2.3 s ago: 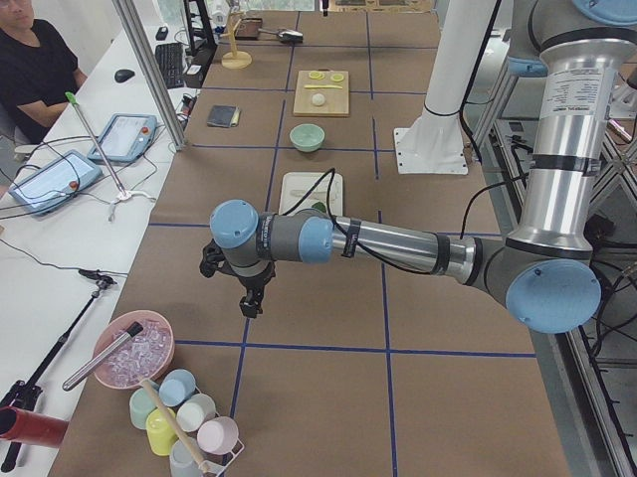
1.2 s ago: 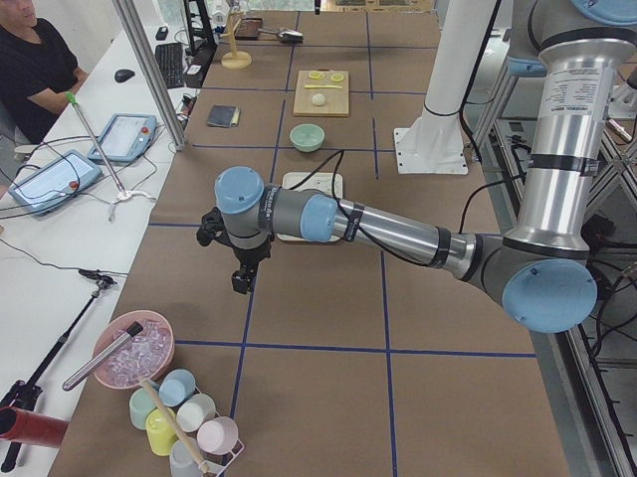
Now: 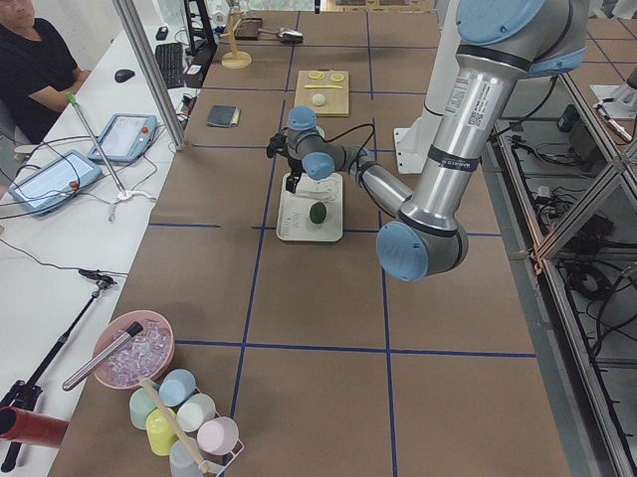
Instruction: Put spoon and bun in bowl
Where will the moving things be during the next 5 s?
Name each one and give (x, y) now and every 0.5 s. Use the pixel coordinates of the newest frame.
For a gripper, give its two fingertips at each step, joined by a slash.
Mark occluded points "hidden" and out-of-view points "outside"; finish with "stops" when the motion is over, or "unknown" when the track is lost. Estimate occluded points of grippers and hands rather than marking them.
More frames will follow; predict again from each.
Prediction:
white ceramic spoon: (316, 196) (316, 196) (316, 196) (316, 190) (316, 174) (311, 156) (304, 136) (301, 132) hidden hidden hidden
robot's left gripper: (292, 192)/(303, 173) (295, 199)/(305, 183) (298, 202)/(307, 188) (303, 198)/(305, 194) (306, 182)/(306, 181) (303, 144)/(303, 143) (298, 123)/(298, 122) (297, 130)/(301, 118) (291, 145)/(297, 129) (268, 165)/(277, 151) (254, 190)/(269, 175)
robot's right gripper: (318, 14)/(319, 7) (319, 16)/(319, 10) (319, 17)/(319, 11) (319, 17)/(320, 11) (319, 18)/(320, 12) (320, 18)/(320, 13) (320, 18)/(320, 14) (320, 19)/(320, 14) (319, 27)/(318, 22) (313, 49)/(315, 44) (319, 90)/(321, 82)

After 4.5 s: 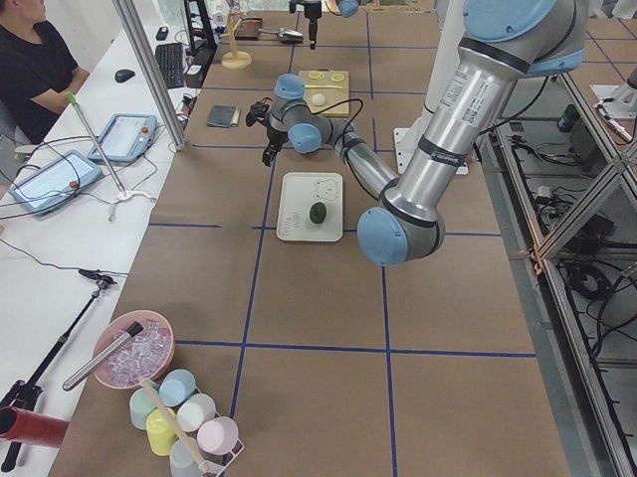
white steamed bun: (318, 99) (318, 99) (318, 99) (318, 99) (318, 99) (315, 101) (311, 102) (310, 107) (312, 115) (313, 122) hidden
robot's left gripper: (268, 165)/(277, 151) (255, 190)/(269, 175) stops
robot's right gripper: (313, 48)/(315, 43) (319, 90)/(321, 81) (322, 100)/(324, 90) (321, 103)/(323, 93) (320, 104)/(322, 93) (319, 102)/(320, 97) (315, 101)/(315, 100) (310, 116)/(310, 115) (308, 126)/(309, 125) (307, 128)/(311, 122) (306, 127)/(313, 119)

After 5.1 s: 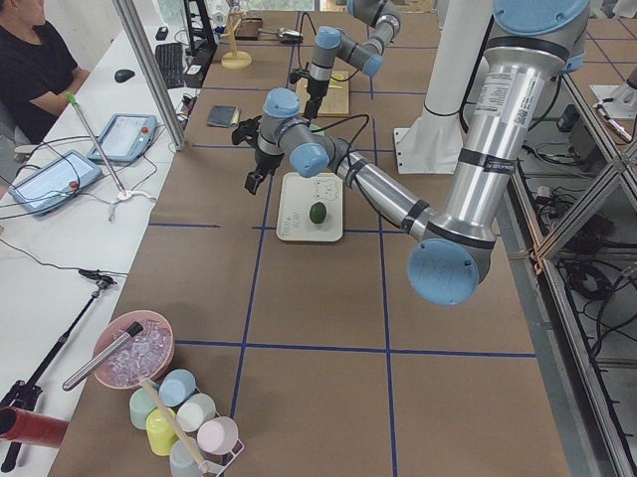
robot's left gripper: (253, 193)/(270, 175) (254, 208)/(272, 191) (237, 233)/(260, 216) (223, 270)/(248, 248) (238, 288)/(258, 260) (260, 308)/(275, 278) (257, 305)/(274, 275) (263, 312)/(278, 281) (270, 322)/(283, 291) stops
robot's right gripper: (306, 127)/(313, 119) (307, 102)/(313, 95) (305, 61)/(308, 53) (314, 28)/(313, 19) (320, 15)/(319, 8) stops

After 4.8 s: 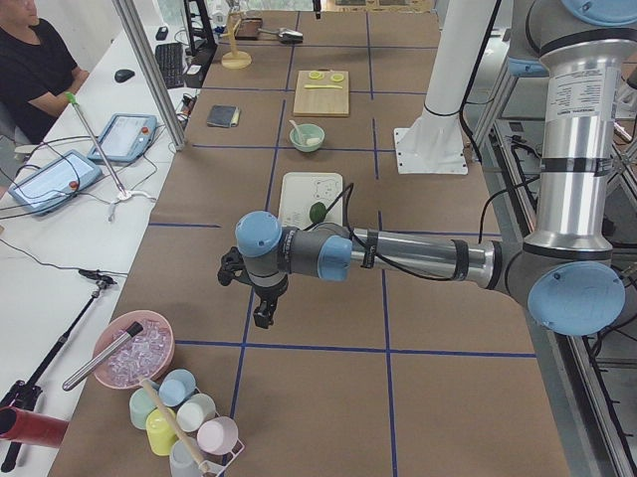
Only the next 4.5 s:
robot's left gripper: (270, 322)/(283, 290) (269, 320)/(283, 289) (269, 321)/(282, 289) (273, 330)/(284, 296) (278, 335)/(287, 300) stops

